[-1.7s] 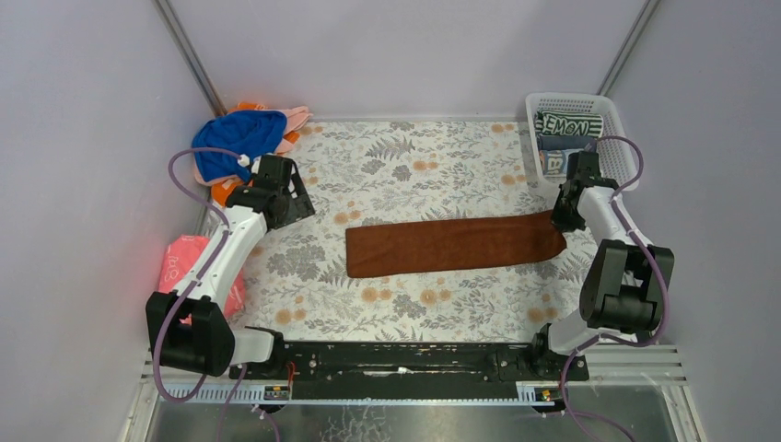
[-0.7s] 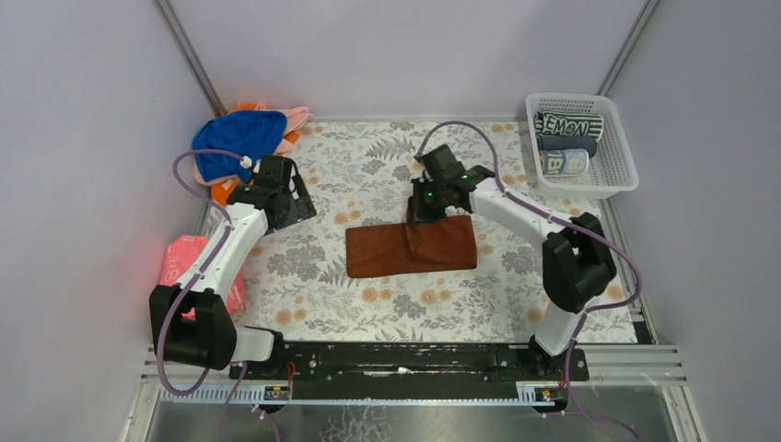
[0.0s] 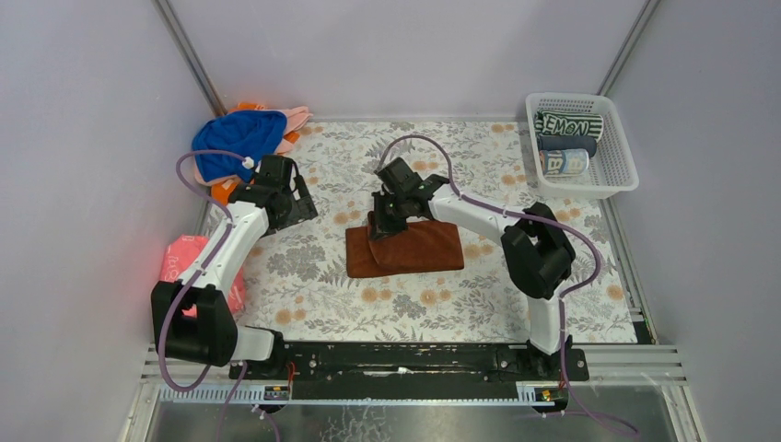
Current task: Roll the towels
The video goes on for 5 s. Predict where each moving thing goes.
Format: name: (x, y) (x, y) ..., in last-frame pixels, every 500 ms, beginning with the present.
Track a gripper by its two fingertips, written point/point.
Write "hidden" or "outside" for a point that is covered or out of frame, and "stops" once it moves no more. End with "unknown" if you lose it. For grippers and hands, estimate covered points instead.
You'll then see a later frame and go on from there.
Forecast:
robot's left gripper: (273, 230)/(307, 216) (273, 230)/(307, 217) (274, 231)/(308, 217) (280, 231)/(314, 218) (338, 239)/(365, 232) (358, 265)/(370, 261) (337, 268)/(356, 257) (356, 236)/(372, 226) (349, 241)/(361, 229) (347, 231)/(362, 216) (347, 231)/(359, 219)
robot's right gripper: (371, 238)/(371, 238) (365, 242)/(365, 242) (358, 239)/(358, 239) (351, 250)/(364, 251) (400, 239)/(417, 240) (429, 254)/(444, 258) (433, 253)/(447, 258) (423, 211)/(434, 216) (436, 216)/(443, 223) (436, 204)/(443, 211) (428, 208)/(435, 216)

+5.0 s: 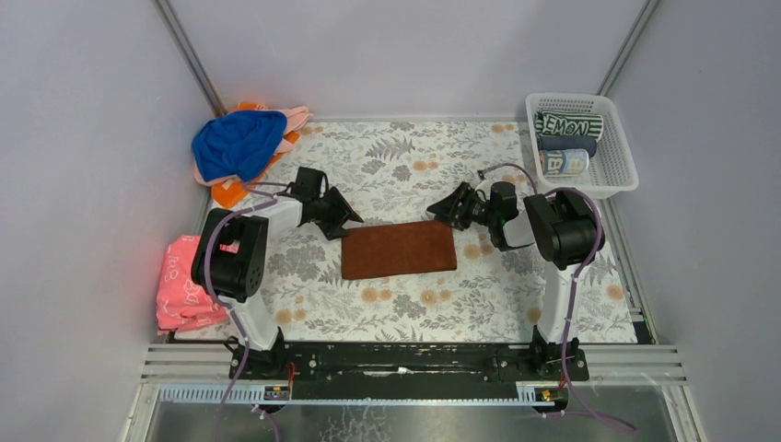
brown towel: (398, 250) (397, 250) (397, 249) (390, 247) (383, 245) (386, 245) (389, 245) (384, 243) stops
robot's left gripper: (347, 231)/(359, 219) (340, 231)/(355, 214) (337, 235)/(357, 220) (340, 253)/(356, 245) (341, 220)/(363, 215) (331, 202)/(357, 195) (330, 229)/(345, 224) (331, 210)/(345, 208) (339, 195)/(363, 194) (342, 217)/(364, 210) (353, 266)/(371, 260)
robot's right gripper: (429, 208)/(436, 216) (432, 207)/(440, 214) (443, 219)/(456, 225) (433, 254)/(447, 255) (395, 293)/(410, 289) (423, 253)/(439, 248) (424, 263)/(438, 258) (405, 282)/(418, 277) (397, 283)/(412, 276) (406, 250)/(420, 244) (391, 274)/(400, 263)

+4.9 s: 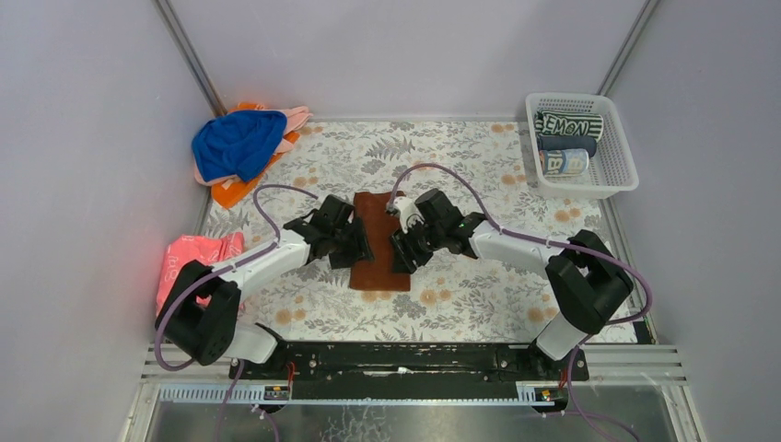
brown towel: (379, 241) (379, 241) (379, 241) (379, 241) (377, 243) (374, 246) (373, 249) (373, 253) stops
robot's left gripper: (354, 262)/(372, 257) (348, 275)/(363, 270) (346, 273)/(361, 268) (346, 274)/(361, 268) (322, 284)/(346, 270) (326, 298)/(347, 282) (331, 295)/(345, 283) (328, 290)/(338, 281) (326, 288)/(328, 286) (303, 288)/(326, 269) (300, 301)/(326, 280)
robot's right gripper: (393, 270)/(402, 260) (389, 297)/(394, 280) (393, 300)/(397, 282) (400, 296)/(403, 280) (389, 292)/(389, 289) (379, 297)/(379, 295) (374, 299)/(374, 298) (370, 304)/(370, 302) (364, 307)/(364, 306) (367, 301)/(368, 300) (372, 300)/(373, 299)

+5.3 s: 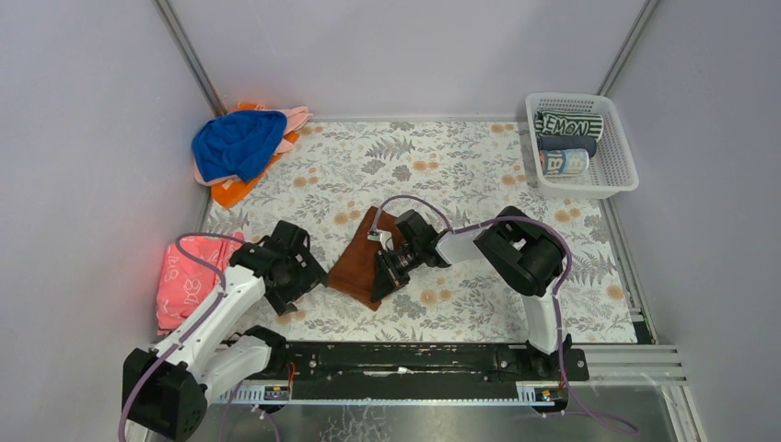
robot's left gripper: (295, 307)/(323, 285) (301, 313)/(330, 291) (319, 301)/(342, 282) (320, 301)/(339, 283) (321, 300)/(340, 282) (322, 300)/(341, 282) (324, 298)/(342, 280) (325, 296)/(343, 279) (325, 293)/(345, 277) (318, 287)/(341, 269) (305, 285)/(331, 263)
robot's right gripper: (372, 299)/(373, 299) (372, 299)/(372, 299) (372, 298)/(373, 298) (373, 285)/(379, 281) (355, 308)/(358, 297) (362, 302)/(367, 290) (363, 302)/(368, 288) (365, 300)/(370, 284) (368, 297)/(372, 282) (365, 292)/(365, 292) (364, 294)/(364, 294)

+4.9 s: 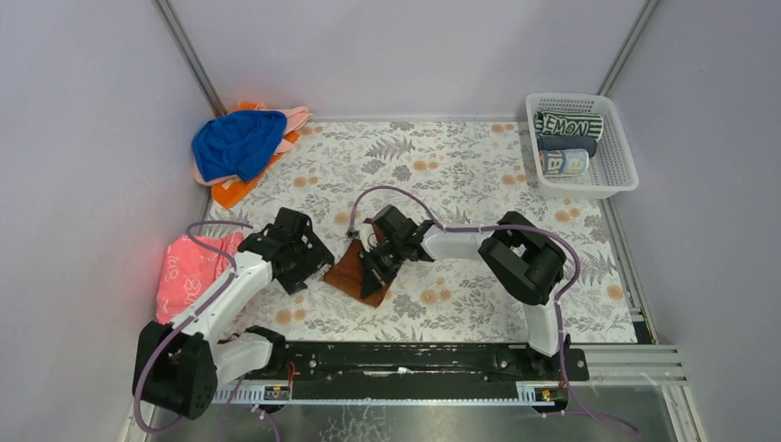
robot's left gripper: (305, 284)/(331, 263) (317, 295)/(340, 274) (326, 290)/(343, 274) (327, 289)/(344, 273) (327, 289)/(344, 273) (327, 287)/(344, 271) (314, 284)/(338, 262) (313, 286)/(337, 263) (325, 282)/(344, 263) (330, 276)/(348, 259) (331, 276)/(348, 258)
robot's right gripper: (364, 295)/(364, 295) (367, 292)/(367, 292) (370, 287)/(373, 286) (367, 289)/(374, 276) (368, 299)/(373, 280) (370, 296)/(374, 278) (364, 293)/(365, 290) (366, 287)/(367, 286) (370, 283)/(371, 283) (369, 278)/(378, 264) (368, 291)/(375, 269)

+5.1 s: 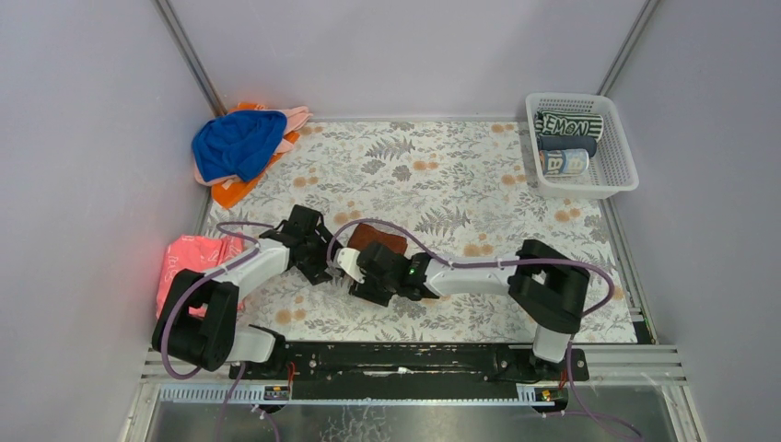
brown towel: (371, 256) (368, 261) (364, 267) (366, 269) stops
robot's left gripper: (331, 276)/(348, 258) (329, 274)/(347, 256) (312, 277)/(335, 253) (323, 280)/(347, 258) (339, 272)/(355, 258) (339, 272)/(355, 258) (339, 272)/(355, 258) (325, 272)/(348, 252) (329, 274)/(352, 253) (339, 270)/(357, 254) (348, 264)/(360, 254)
robot's right gripper: (372, 293)/(379, 271) (375, 276)/(376, 271) (367, 283)/(368, 282) (368, 286)/(369, 285) (373, 282)/(379, 279) (367, 295)/(379, 273) (375, 295)/(383, 275) (375, 287)/(380, 278) (374, 288)/(378, 285) (379, 283)/(382, 284) (381, 277)/(392, 273)

